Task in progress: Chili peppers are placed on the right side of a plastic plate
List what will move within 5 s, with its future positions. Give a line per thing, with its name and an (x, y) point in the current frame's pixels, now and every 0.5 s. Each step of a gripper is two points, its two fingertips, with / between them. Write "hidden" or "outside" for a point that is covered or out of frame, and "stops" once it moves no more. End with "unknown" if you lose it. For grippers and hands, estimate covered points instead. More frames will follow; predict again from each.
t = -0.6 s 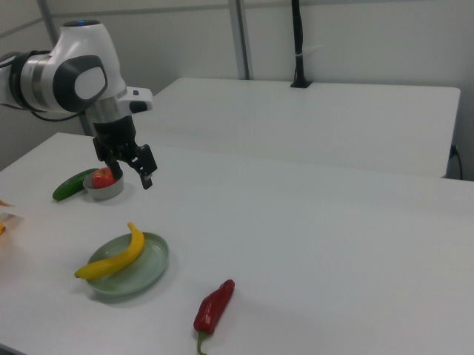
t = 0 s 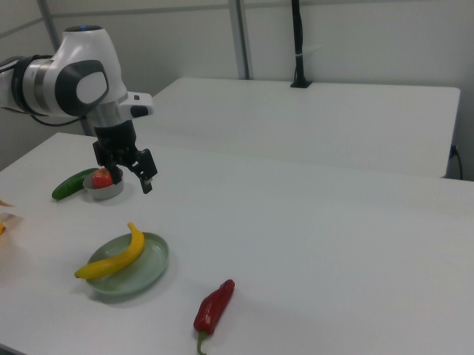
red chili pepper: (213, 309) (213, 309) (213, 309) (213, 309) (213, 309) (213, 309) (213, 309) (213, 309) (207, 306) (201, 302) (191, 294)
gripper: (147, 191)/(119, 183) (147, 191)/(119, 183) (146, 193)/(118, 185) (146, 209)/(118, 201) (178, 232)/(147, 227) (198, 266)/(164, 262) (228, 290)/(195, 282) (233, 304)/(200, 296) (224, 308)/(211, 306) (217, 302)/(205, 300) (204, 292)/(193, 290)

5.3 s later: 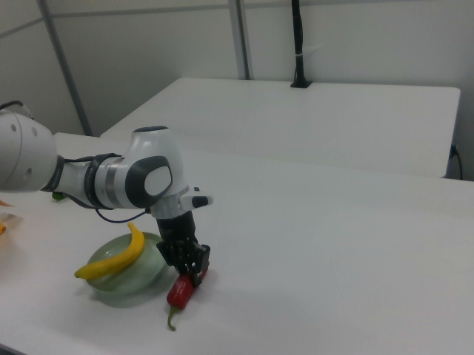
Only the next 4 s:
gripper: (197, 285)/(187, 282) (195, 281)/(183, 277) (204, 273)/(178, 265) (210, 235)/(186, 225) (186, 205)/(161, 198) (162, 196)/(137, 185) (166, 198)/(140, 187) stops

